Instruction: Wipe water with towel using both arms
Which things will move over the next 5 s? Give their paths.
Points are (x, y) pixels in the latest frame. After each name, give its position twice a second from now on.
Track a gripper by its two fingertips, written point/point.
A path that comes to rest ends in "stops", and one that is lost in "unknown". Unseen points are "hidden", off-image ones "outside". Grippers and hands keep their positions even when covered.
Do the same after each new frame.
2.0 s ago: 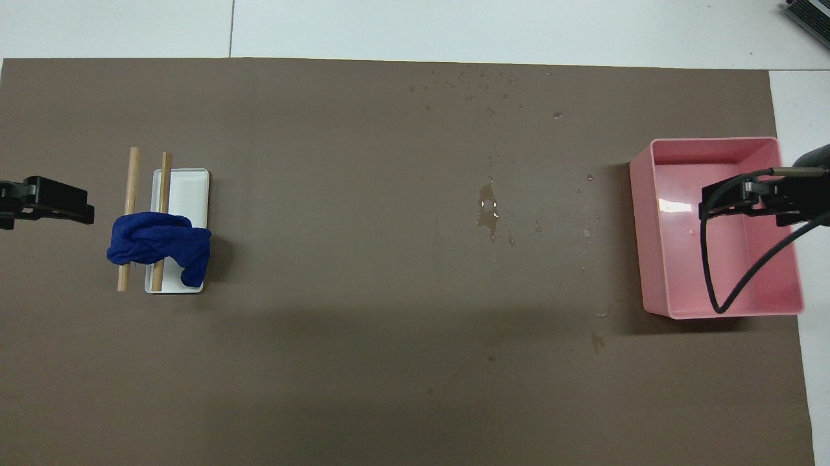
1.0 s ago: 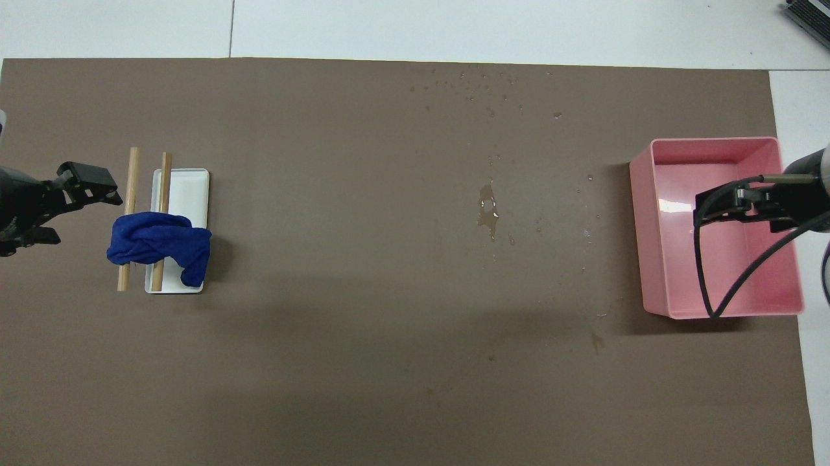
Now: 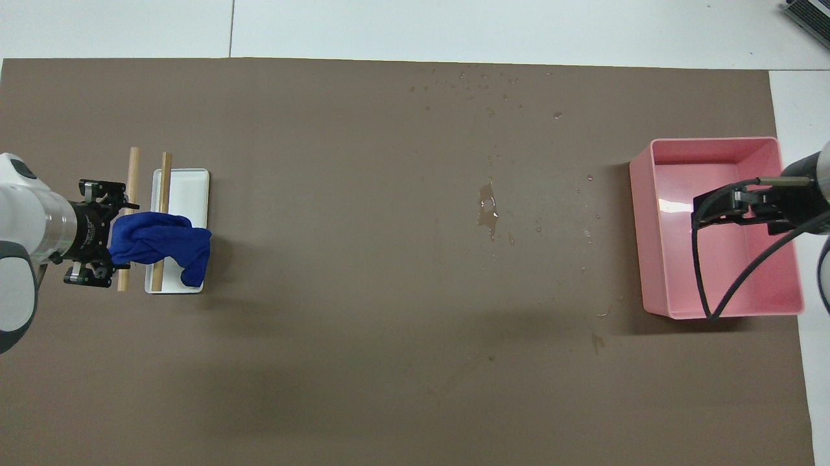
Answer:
blue towel: (163, 242) (165, 242) (166, 242) (174, 241) (195, 232) (273, 218) (395, 221) (491, 243) (518, 249) (515, 235) (511, 233)
robot's left gripper: (131, 205)/(124, 260) (132, 201)/(127, 253) (143, 216)/(138, 255) (143, 218)/(141, 232) (160, 214)/(158, 225) (254, 198)/(252, 210) (360, 196)/(360, 210) (489, 244)/(490, 259) (502, 237)/(505, 252) (490, 207)/(494, 223) (491, 207)/(495, 223)
robot's right gripper: (768, 228)/(696, 223) (767, 232)/(695, 227) (767, 232)/(695, 227) (768, 231)/(695, 226) (767, 231)/(694, 226) (705, 233)/(639, 211) (594, 241)/(548, 187) (513, 244)/(485, 178) (511, 248)/(486, 184) (543, 262)/(510, 198) (519, 262)/(496, 206)

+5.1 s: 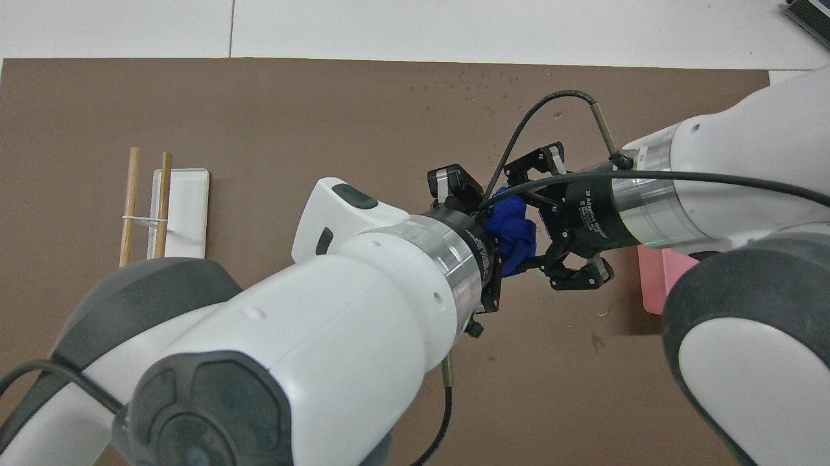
blue towel: (511, 233) (503, 225) (485, 209) (497, 171) (508, 105) (505, 77) (496, 88) (496, 119) (501, 165) (495, 210) (488, 240)
robot's left gripper: (491, 208)/(495, 223) (488, 204)/(493, 223) (383, 133)/(404, 198) (257, 115)/(266, 192) (189, 151)/(164, 218) (125, 187)/(66, 230) (80, 201)/(6, 222) (82, 214)/(6, 224) (100, 212)/(27, 221) (108, 211)/(36, 219) (130, 199)/(60, 212)
robot's right gripper: (516, 258)/(495, 209) (506, 240)/(500, 225) (510, 227)/(505, 214) (521, 173)/(516, 163) (527, 85)/(521, 78) (521, 52)/(515, 48) (501, 95)/(494, 92) (507, 130)/(500, 128) (519, 177)/(512, 175) (513, 230)/(506, 229) (486, 260)/(479, 259)

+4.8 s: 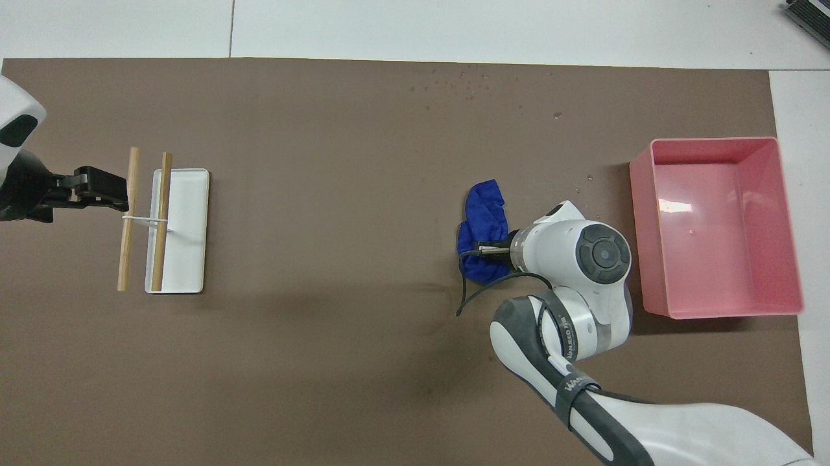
blue towel: (484, 234) (494, 248) (573, 240) (709, 215) (740, 246) (709, 262) stops
robot's left gripper: (119, 202)/(47, 214) (131, 198)/(62, 211) stops
robot's right gripper: (499, 249)/(491, 249) (484, 272)/(476, 271) (579, 230)/(570, 228) (731, 202)/(720, 200) (755, 245)/(745, 245) (725, 251)/(717, 251) (749, 241)/(710, 243) (755, 204)/(694, 202) (755, 191)/(682, 184) (773, 196)/(698, 188) (793, 215)/(715, 205)

